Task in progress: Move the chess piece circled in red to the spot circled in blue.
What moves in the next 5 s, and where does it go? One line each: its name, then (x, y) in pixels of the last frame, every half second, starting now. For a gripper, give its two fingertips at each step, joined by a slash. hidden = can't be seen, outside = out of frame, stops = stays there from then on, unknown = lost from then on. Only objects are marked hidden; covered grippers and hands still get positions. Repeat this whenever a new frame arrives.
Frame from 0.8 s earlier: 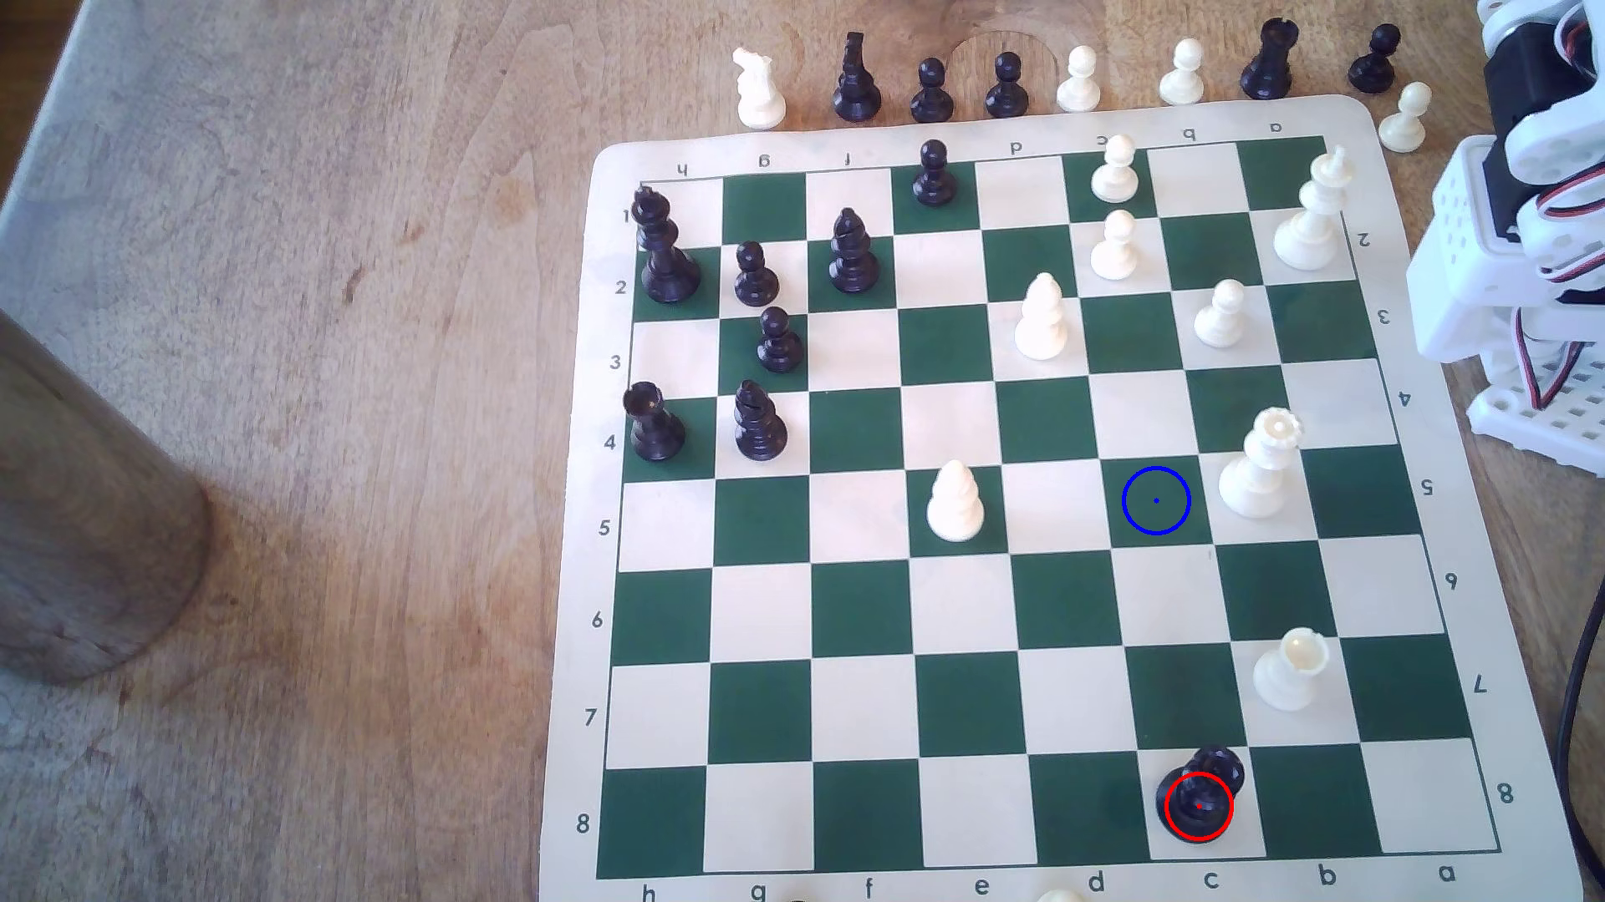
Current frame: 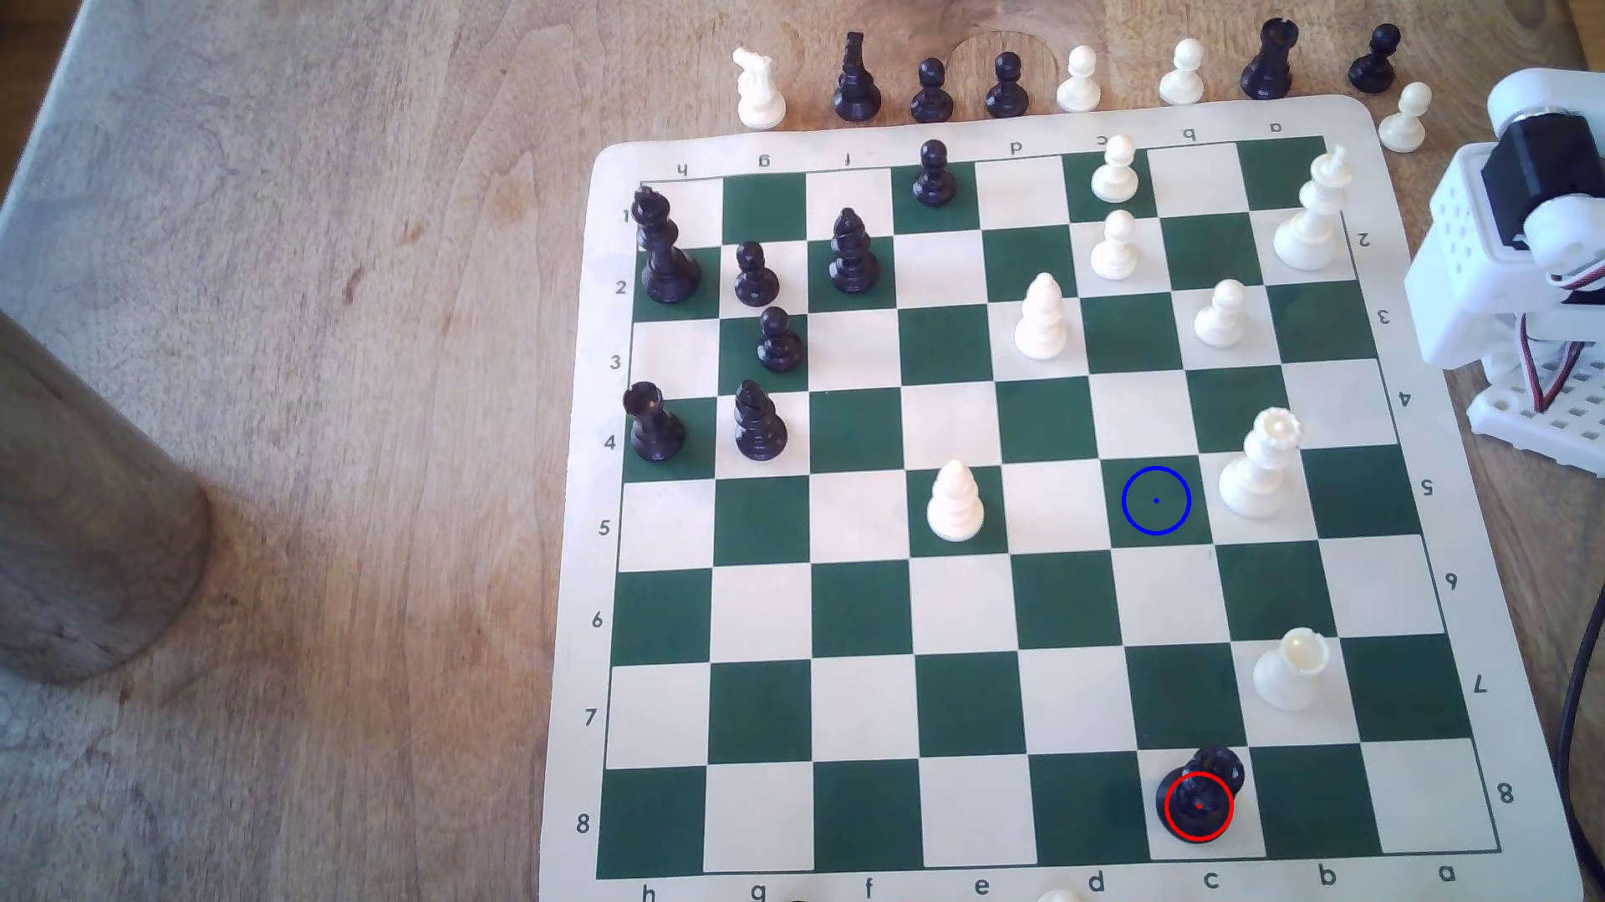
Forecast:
black chess queen: (1201, 792) (1201, 792) (1201, 792) (1201, 792) (1201, 792) (1201, 792) (1201, 792) (1201, 792) (1198, 790) (1196, 789) (1166, 649)
gripper: outside (1085, 167)/(1085, 168) (1247, 417)/(1248, 418) (1308, 501)/(1355, 537) (1271, 604)/(1317, 642) (1249, 704)/(1300, 747) (1224, 758)/(1273, 801) (1185, 779)/(1233, 824) (1166, 772)/(1204, 810) (1167, 771)/(1191, 794) (1120, 688)/(1141, 714)

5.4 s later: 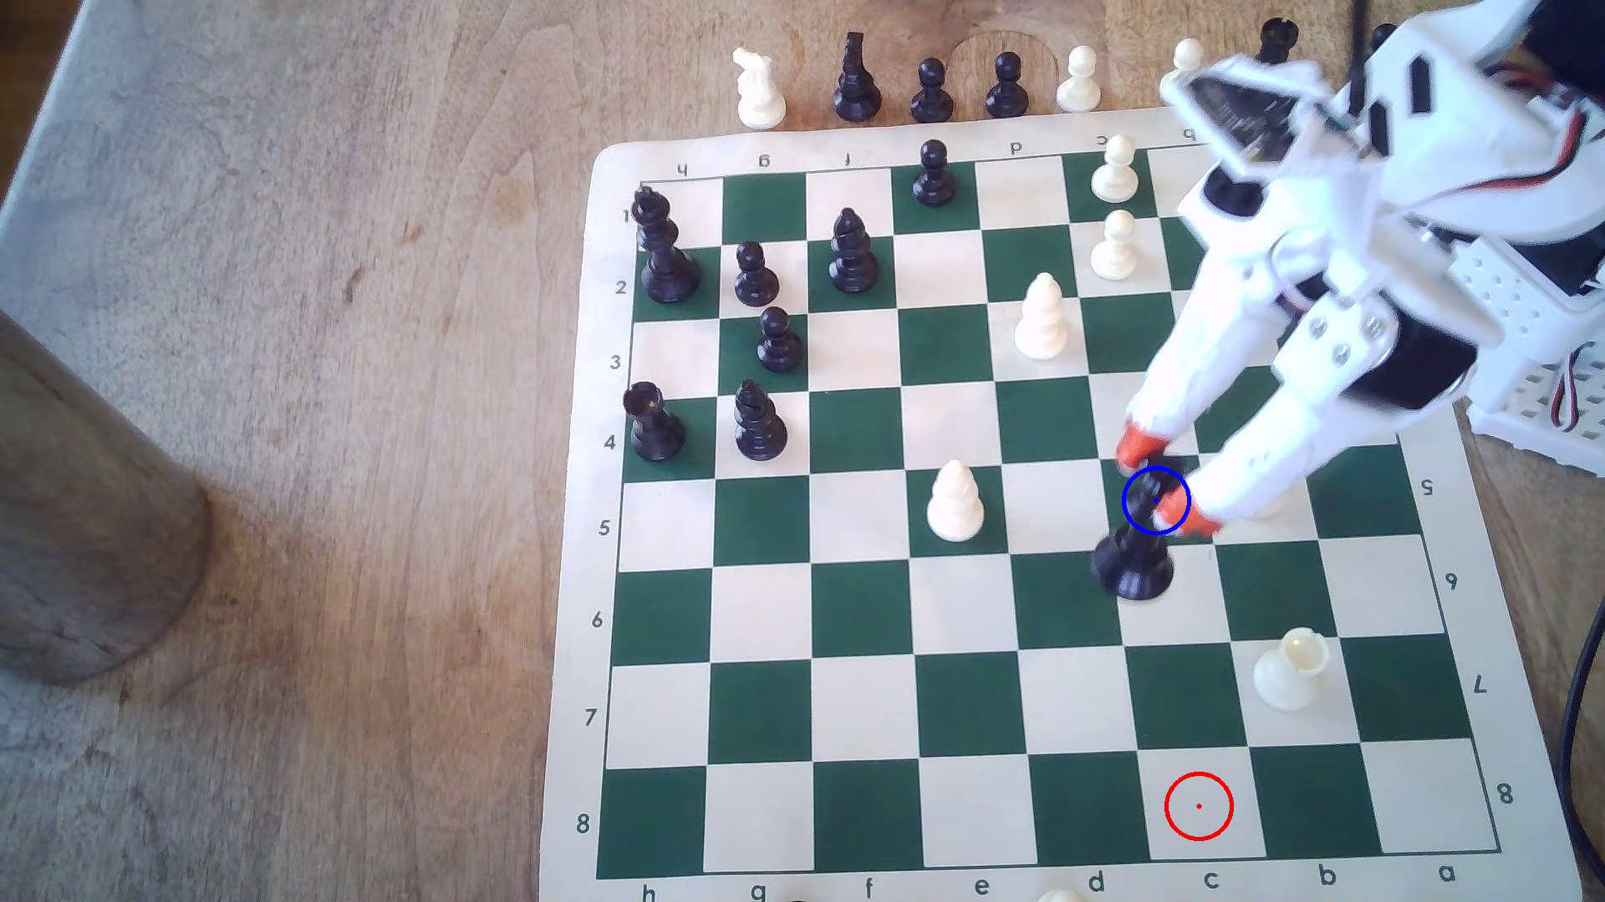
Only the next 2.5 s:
black chess queen: (1141, 536) (1148, 452) (1153, 436) (1155, 448) (1157, 463) (1158, 478)
gripper: (1122, 484)/(1140, 510) (1141, 393)/(1154, 417) (1147, 392)/(1158, 416) (1133, 399)/(1142, 422) (1130, 429)/(1141, 452) (1137, 438)/(1149, 462)

